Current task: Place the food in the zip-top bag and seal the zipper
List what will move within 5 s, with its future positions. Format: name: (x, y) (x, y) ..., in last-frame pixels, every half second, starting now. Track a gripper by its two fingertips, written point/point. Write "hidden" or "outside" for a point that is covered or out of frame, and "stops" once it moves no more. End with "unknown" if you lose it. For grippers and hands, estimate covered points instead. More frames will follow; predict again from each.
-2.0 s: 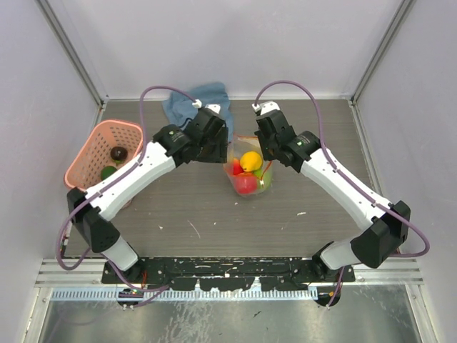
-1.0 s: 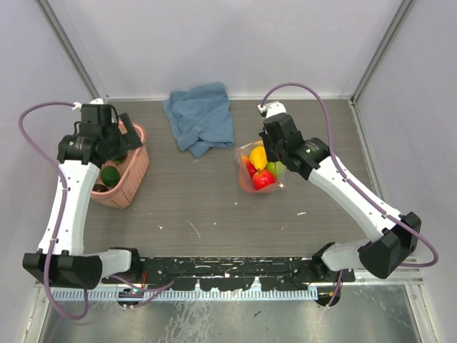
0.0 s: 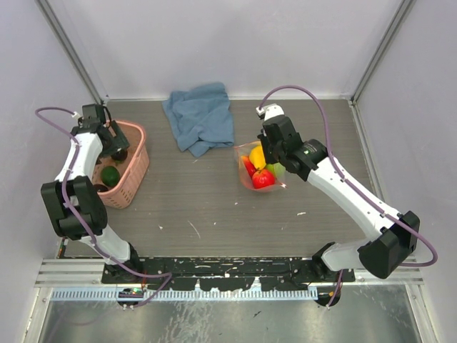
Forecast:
dark green avocado: (110, 176) (112, 176) (115, 176) (118, 175) (118, 175) (118, 175) hidden hidden (126, 161) hidden (215, 159)
dark purple plum: (100, 189) (101, 188) (102, 186) (104, 182) (104, 183) (105, 183) (105, 183) (106, 183) (109, 183) hidden (109, 183)
dark mangosteen with green stem: (120, 155) hidden hidden hidden (129, 150) (129, 150) (129, 150) (129, 150) (129, 150) hidden (129, 150)
robot's left gripper: (102, 162)/(124, 149) (109, 167)/(129, 154) (122, 164)/(141, 152) (118, 163)/(139, 151) (110, 175)/(129, 161) (113, 182)/(132, 168) (118, 182)/(133, 171) (119, 180)/(133, 170) (115, 165)/(130, 154) (147, 162)/(162, 154) (214, 168)/(229, 171)

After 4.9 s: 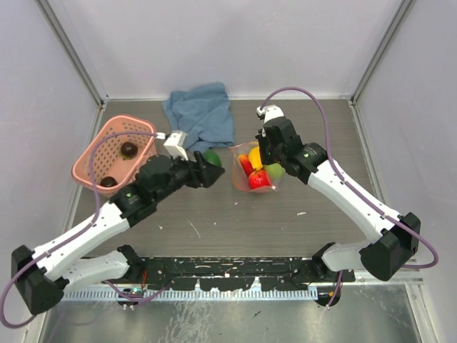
dark green avocado: (211, 159) (241, 159) hidden hidden hidden hidden (246, 166) stops
yellow pear: (257, 157) (258, 157) (259, 157) (261, 161) (262, 164) stops
light green fruit: (273, 170) (273, 171) (273, 173) (273, 178) (273, 183) stops
robot's left gripper: (208, 167)/(222, 168) (241, 169)/(257, 172) (241, 163)/(258, 163) (240, 159)/(258, 159) (237, 154)/(257, 153) (236, 155)/(260, 156) (228, 158)/(254, 161) (188, 163)/(214, 162) (140, 164)/(168, 158) (101, 163)/(128, 151) (100, 170)/(126, 159)
robot's right gripper: (262, 152)/(262, 152) (261, 153)/(261, 153) (260, 154)/(260, 154) (260, 159)/(260, 159) (262, 161)/(262, 161) (263, 161)/(263, 161) (261, 160)/(261, 160) (264, 159)/(264, 159) (267, 158)/(267, 158) (263, 163)/(263, 162) (262, 164)/(262, 164)

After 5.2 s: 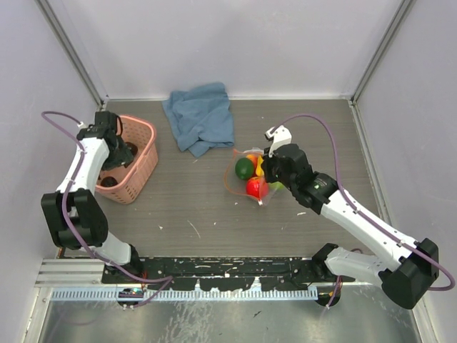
dark purple plum: (109, 183) (108, 182) (107, 179) hidden hidden hidden hidden hidden hidden (189, 175) (230, 179)
robot's left gripper: (100, 178)/(124, 166) (102, 182)/(123, 169) (104, 184)/(121, 173) (109, 187)/(124, 177) (100, 184)/(117, 172) (103, 183)/(116, 174) (104, 172)/(117, 163) (102, 165)/(116, 152) (134, 161)/(148, 151) (179, 173)/(192, 170) (225, 175)/(239, 177)

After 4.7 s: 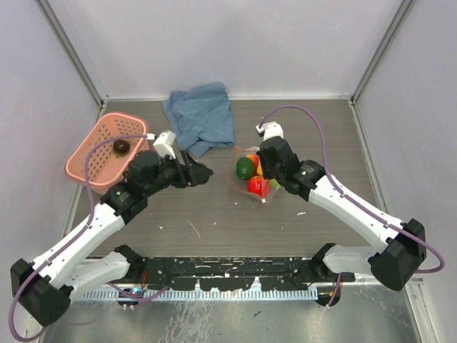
clear zip-top bag: (256, 174) (256, 175) (258, 175) (261, 175) (263, 174) (261, 174) (257, 174) (258, 174) (254, 173) (247, 170) (250, 173)
dark green avocado: (245, 168) (245, 168) hidden hidden (252, 157) (250, 160) (249, 169) (248, 170) (244, 169) (232, 167) (236, 170)
dark purple plum: (202, 174) (233, 179) hidden hidden hidden (246, 180) (247, 185) (247, 186) (246, 187) (252, 192) (254, 193)
yellow pear: (264, 166) (264, 166) hidden hidden hidden hidden hidden hidden (262, 166) (246, 166) (248, 166)
red apple: (258, 186) (258, 187) (257, 187) (256, 184) (257, 183) (260, 185) (263, 186) (263, 186) (257, 187) (237, 189) (240, 190)
light green fruit: (273, 181) (273, 181) (273, 181) (276, 182) (279, 184) (278, 182) (276, 180) (275, 180) (271, 180) (252, 182) (255, 182)
robot's left gripper: (198, 172)/(210, 171) (237, 171)/(251, 175) (241, 164)/(257, 168) (245, 158)/(261, 159) (244, 159)/(265, 160) (239, 159)/(262, 162) (216, 172)/(239, 174) (220, 187)/(232, 187) (229, 183)/(230, 183) (235, 166)/(236, 166) (234, 175)/(234, 175)

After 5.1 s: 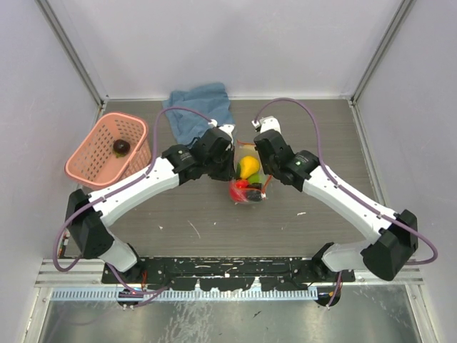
pink plastic basket: (108, 154) (108, 154) (108, 154) (108, 154) (108, 154) (108, 154) (108, 154) (113, 156) (115, 158) stops
dark green avocado: (236, 170) (238, 164) (236, 165) (242, 168) (243, 172) (244, 174) stops
dark purple plum: (254, 193) (260, 176) (257, 173) (265, 172) (267, 171) stops
yellow pear: (248, 166) (255, 162) (251, 164) (258, 162) stops
red apple: (240, 190) (243, 184) (240, 186) (252, 187) (257, 187) (263, 186) stops
light green fruit: (255, 182) (261, 186) (255, 185) (266, 182) (270, 180) (274, 178) stops
robot's left gripper: (235, 176)/(235, 176) (229, 167)/(229, 167) (229, 167)/(232, 167) (216, 161)/(232, 162) (177, 151)/(202, 148) (117, 152)/(143, 140) (107, 166)/(130, 153) (105, 179)/(128, 167) (112, 192)/(133, 182) (118, 193)/(134, 186) (118, 195)/(135, 187)
robot's right gripper: (271, 161)/(271, 161) (281, 152)/(281, 152) (275, 155)/(275, 155) (275, 153)/(275, 153) (277, 150)/(277, 150) (276, 152)/(276, 152) (274, 153)/(274, 153) stops

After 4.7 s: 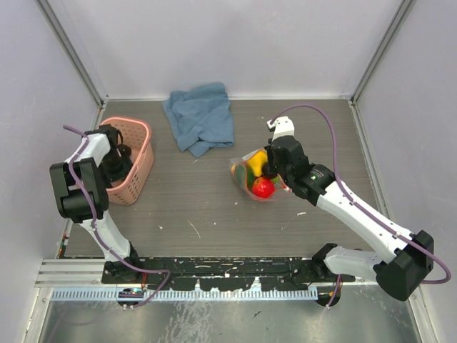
brown kiwi: hidden hidden hidden hidden (119, 186) (119, 183) (127, 172) (152, 157) (204, 159) (242, 171) (259, 177)
robot's left gripper: (118, 195)/(135, 187) (120, 194)/(133, 188) (111, 184)/(125, 177) (113, 195)/(134, 185) (121, 201)/(136, 193) (115, 190)/(128, 184) (118, 170)/(131, 162) (146, 154)/(159, 149) (199, 159)/(211, 162) (247, 170)/(256, 183) (256, 164)/(265, 177)
robot's right gripper: (273, 155)/(273, 155) (273, 155)/(273, 155) (274, 156)/(274, 156) (274, 156)/(274, 156) (274, 156)/(274, 156) (275, 156)/(275, 156) (275, 154)/(275, 153) (269, 149)/(269, 149) (265, 147)/(265, 147) (263, 149)/(263, 149) (262, 149)/(262, 149)

